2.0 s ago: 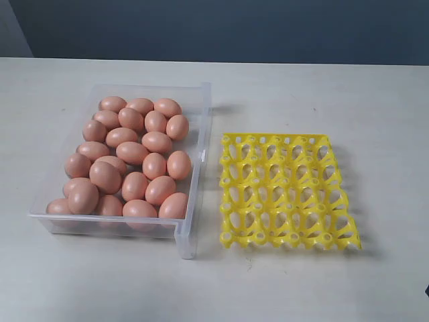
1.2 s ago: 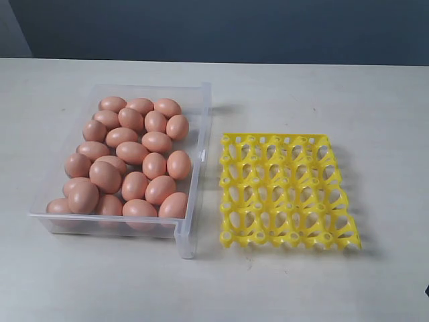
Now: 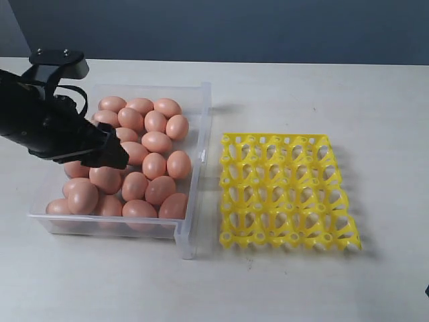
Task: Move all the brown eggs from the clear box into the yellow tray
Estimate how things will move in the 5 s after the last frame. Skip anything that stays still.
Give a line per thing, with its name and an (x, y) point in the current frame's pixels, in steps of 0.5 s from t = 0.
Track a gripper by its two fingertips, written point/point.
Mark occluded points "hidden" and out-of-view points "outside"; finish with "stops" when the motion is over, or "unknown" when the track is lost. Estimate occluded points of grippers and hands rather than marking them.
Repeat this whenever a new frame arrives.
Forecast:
brown egg: (105, 177) (106, 178) (113, 187) (119, 175) (156, 133) (207, 101) hidden hidden (239, 148) stops
brown egg: (83, 198) (83, 198) (80, 200) (87, 199) (92, 201) stops
robot's left gripper: (87, 154)/(126, 162) (91, 173)/(130, 172) (103, 185)/(132, 184) (111, 171)/(138, 171) (130, 114)/(156, 121) (243, 91)/(266, 115) (242, 119)/(257, 142) (240, 128)/(255, 151) (240, 134)/(256, 155) (235, 130)/(256, 159) (237, 97)/(262, 126)

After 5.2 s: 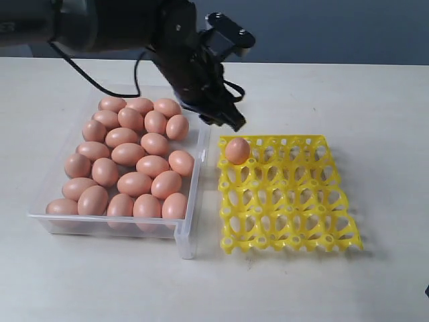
brown egg: (92, 201) (92, 201) (92, 202) (93, 204) (94, 203) (97, 197) (154, 143) (249, 111) (280, 130) (273, 139) (265, 145)
robot's left gripper: (208, 106)/(225, 122) (101, 128)/(126, 138) (75, 192)/(109, 204) (74, 192)/(110, 203) (89, 198)/(116, 205) (92, 188)/(118, 196) (147, 132)/(171, 137) (247, 108)/(266, 125) (282, 121)/(294, 142) (267, 133)/(279, 152) (266, 132)/(279, 152)

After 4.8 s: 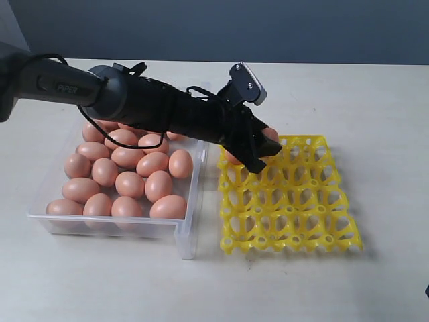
brown egg: (267, 142) (263, 150) stops
brown egg: (78, 166) (78, 166) (78, 166) (78, 166) (78, 166) (78, 166) (78, 166) (78, 166) (80, 167) (78, 163) (113, 117)
robot's left gripper: (267, 132)/(279, 152) (262, 127)/(280, 156) (260, 86)/(285, 110) (240, 123)/(241, 123) (165, 126)/(165, 126) (97, 133)/(113, 140) (78, 134)/(82, 160) (76, 146)/(76, 172) (80, 157)/(79, 182) (78, 148)/(77, 174) (109, 104)/(118, 128)

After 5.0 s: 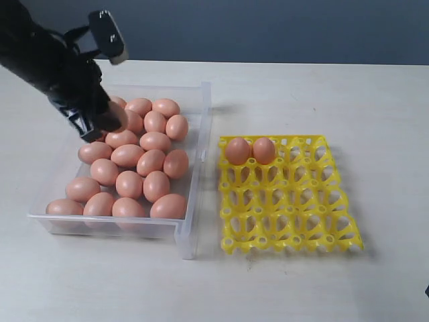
brown egg: (113, 117) (212, 146) (239, 168) (239, 170) (236, 174) hidden (235, 174) stops
robot's left gripper: (109, 104)/(118, 128) (208, 129)/(214, 155) (236, 153)/(249, 176) (234, 156)/(249, 177) (230, 164)/(244, 186) (220, 161)/(237, 189) (217, 126)/(236, 157) (137, 106)/(164, 122) (112, 115)/(137, 130) (135, 171)/(146, 192) (165, 184)/(169, 211)

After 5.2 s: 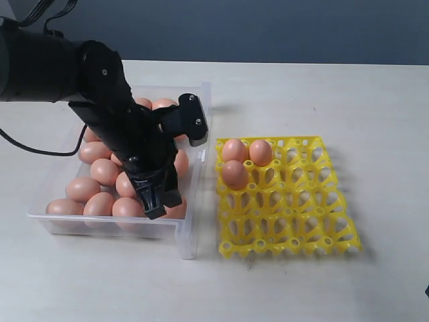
brown egg: (169, 209) (169, 209) (170, 203) (215, 170) (260, 138) (277, 151) (266, 161) (265, 163) (266, 172) stops
robot's left gripper: (174, 177)/(178, 204) (169, 193)/(168, 221) (170, 188)/(168, 215) (179, 139)/(185, 168) (254, 111)/(267, 136) (273, 141)/(288, 164) (261, 153)/(275, 177) (256, 149)/(273, 176) (269, 126)/(277, 138) (276, 153)/(276, 153) (282, 146)/(294, 174)

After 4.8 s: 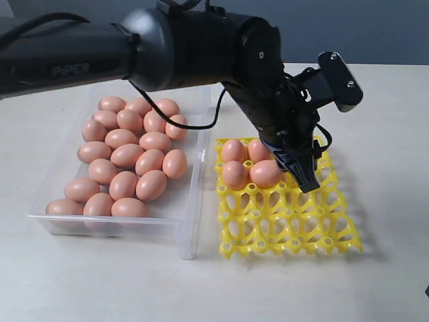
brown egg: (234, 152) (231, 150) (225, 149) (221, 148) stops
brown egg: (260, 152) (258, 150) (252, 148) (247, 148) (247, 147) (247, 147) (247, 147) hidden (246, 146) stops
brown egg: (235, 174) (232, 172) (224, 171) (219, 170) (221, 170) stops
brown egg: (267, 174) (264, 172) (256, 171) (250, 170) (249, 170) (249, 169) stops
yellow egg tray: (281, 196) (279, 194) (271, 193) (265, 193) (265, 191) stops
robot's left gripper: (299, 147)/(310, 172) (278, 157)/(289, 184) (273, 165)/(274, 166) (263, 160)/(264, 161) (265, 178)/(265, 178) (266, 151)/(266, 151) (247, 149)/(247, 150) (256, 168)/(256, 168) (246, 115)/(246, 115) (140, 145)/(142, 147) (144, 171)/(166, 187)

